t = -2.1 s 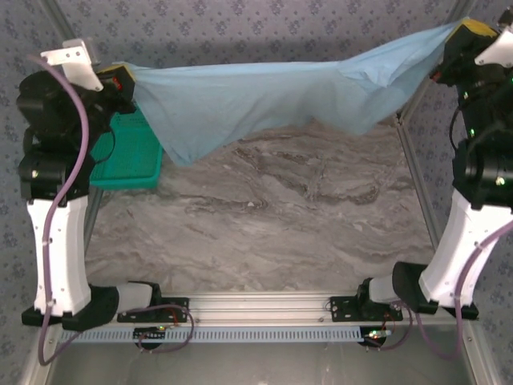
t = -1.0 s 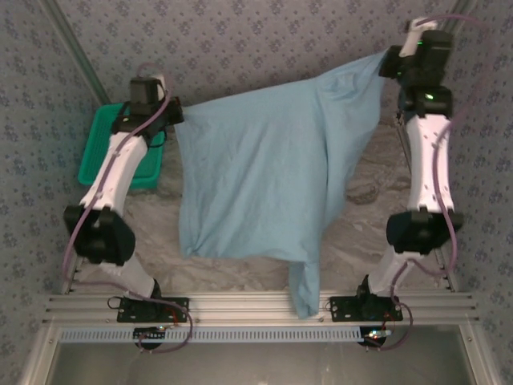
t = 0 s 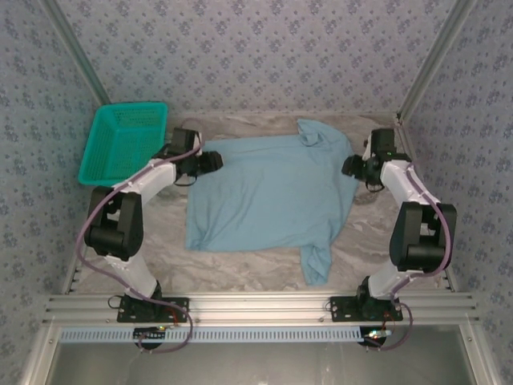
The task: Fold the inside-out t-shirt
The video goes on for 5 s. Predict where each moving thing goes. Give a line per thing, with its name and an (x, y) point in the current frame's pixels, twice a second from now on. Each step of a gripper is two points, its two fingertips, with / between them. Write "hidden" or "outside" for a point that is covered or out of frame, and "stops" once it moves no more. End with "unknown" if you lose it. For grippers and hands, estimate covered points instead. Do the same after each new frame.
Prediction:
light blue t-shirt: (271, 193) (271, 193) (267, 191) (258, 190) (257, 191) (257, 190) (259, 186) (261, 188) (261, 188) (260, 187) (257, 185)
robot's left gripper: (208, 166)/(219, 162) (209, 190)/(220, 186) (202, 187)/(214, 183) (198, 187)/(209, 182) (199, 186)/(211, 182) (196, 187)/(209, 182) (201, 196)/(213, 192) stops
robot's right gripper: (347, 169)/(361, 174) (349, 190)/(355, 193) (340, 170)/(341, 170) (300, 173)/(310, 174) (318, 226)/(332, 229) (327, 247)/(328, 247) (335, 207)/(340, 206) (324, 226)/(340, 225) (337, 249)/(351, 255) (336, 211)/(337, 211) (279, 207)/(284, 205)

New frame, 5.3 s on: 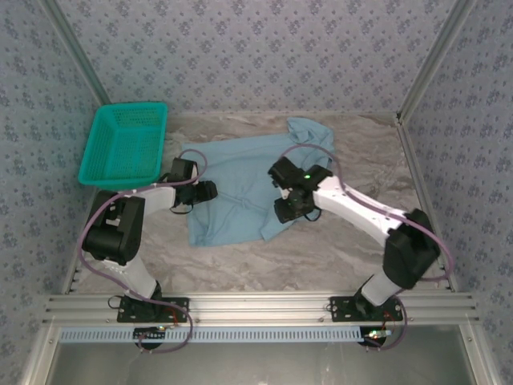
robot's right gripper: (284, 216)/(296, 211) (281, 228)/(296, 229) (298, 187)/(299, 187) (265, 165)/(267, 164) (268, 194)/(278, 193) (272, 197)/(282, 198) (276, 194)/(277, 194) (279, 189)/(283, 188) (266, 195)/(274, 194) (269, 196)/(270, 195) (293, 172)/(293, 172)

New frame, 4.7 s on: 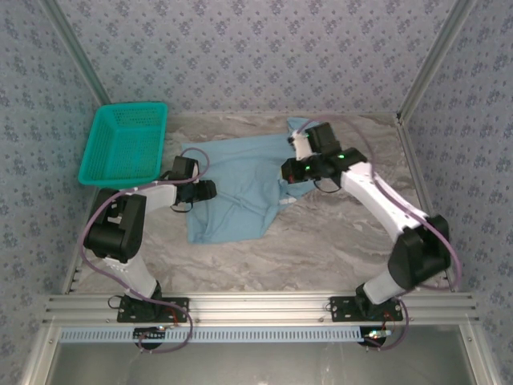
light blue t-shirt: (250, 178) (250, 179) (249, 179) (249, 179) (249, 179) (250, 178) (251, 178) (275, 158) (282, 178) (261, 112) (269, 103)
robot's left gripper: (200, 194)/(212, 191) (199, 196)/(211, 193) (185, 227)/(201, 222) (190, 248)/(198, 246) (190, 241)/(200, 238) (191, 240)/(199, 239) (194, 229)/(194, 229) (128, 130)/(128, 130) (106, 84)/(106, 84) (125, 38)/(125, 38) (154, 91)/(154, 91)
robot's right gripper: (282, 174)/(282, 174) (305, 171)/(305, 171) (310, 177)/(310, 177) (307, 177)/(307, 177) (308, 178)/(308, 178) (311, 177)/(312, 177) (325, 172)/(325, 172) (435, 111)/(436, 111) (477, 79)/(478, 80) (421, 4)/(421, 4) (391, 69)/(392, 70)

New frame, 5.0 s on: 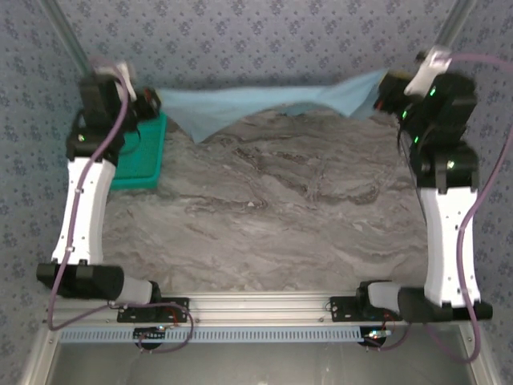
light blue t-shirt: (269, 103) (283, 181) (282, 185) (281, 188) (278, 189) (271, 180) stops
robot's left gripper: (156, 95)/(156, 95) (197, 231)/(197, 230) (181, 227)/(193, 222) (203, 188)/(216, 183) (201, 166)/(213, 162) (196, 156)/(209, 150) (197, 183)/(211, 176) (192, 212)/(207, 206) (190, 201)/(206, 195) stops
robot's right gripper: (390, 73)/(390, 74) (371, 211)/(372, 211) (379, 218)/(393, 228) (328, 196)/(342, 201) (319, 173)/(331, 179) (311, 177)/(326, 183) (321, 205)/(338, 211) (312, 229)/(328, 235) (352, 222)/(367, 233) (355, 241)/(364, 250) (353, 237)/(360, 243)

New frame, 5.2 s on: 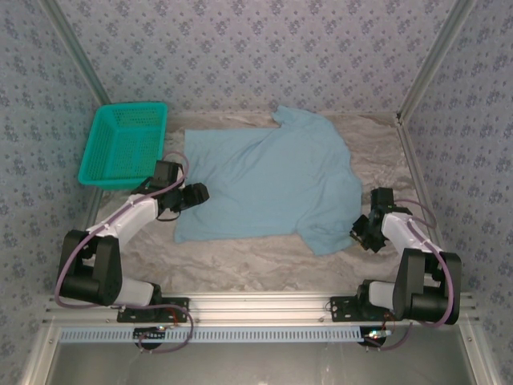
light blue t-shirt: (273, 181) (273, 181) (273, 181) (273, 181) (273, 181) (273, 181) (273, 181) (272, 181) (271, 181) (275, 178) (273, 170)
robot's left gripper: (190, 201)/(205, 195) (187, 204)/(203, 197) (186, 203)/(202, 197) (186, 203)/(202, 197) (186, 204)/(202, 198) (174, 216)/(191, 208) (173, 236)/(189, 229) (174, 245)/(189, 238) (179, 243)/(183, 242) (185, 241)/(185, 241) (183, 199)/(183, 199)
robot's right gripper: (355, 239)/(359, 242) (362, 238)/(362, 239) (357, 238)/(363, 242) (355, 238)/(363, 244) (358, 239)/(359, 240) (362, 223)/(363, 223) (357, 221)/(357, 221) (357, 220)/(357, 221) (357, 223)/(357, 223) (376, 217)/(376, 218) (360, 174)/(361, 174)

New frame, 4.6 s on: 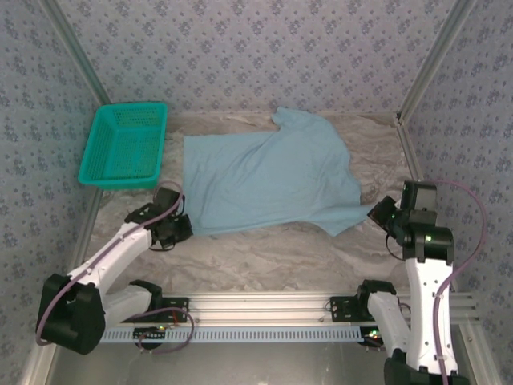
light blue t-shirt: (276, 177) (272, 168) (270, 164) (269, 162) (269, 162) (269, 162) (269, 162) (269, 162) (269, 163) (271, 173) (277, 191)
robot's left gripper: (185, 234)/(185, 234) (184, 191)/(184, 191) (186, 186)/(186, 186) (185, 181)/(186, 181) (178, 183)/(193, 174) (187, 182)/(204, 174) (191, 182)/(209, 176) (191, 176)/(207, 170) (181, 181)/(199, 175) (191, 188)/(209, 182) (190, 224)/(208, 218)
robot's right gripper: (379, 211)/(379, 211) (355, 161)/(356, 161) (336, 141)/(336, 141) (328, 137)/(331, 140) (320, 160)/(328, 165) (309, 176)/(316, 180) (310, 167)/(312, 169) (298, 141)/(301, 143) (309, 147)/(317, 153) (327, 179)/(336, 183) (341, 224)/(351, 229)

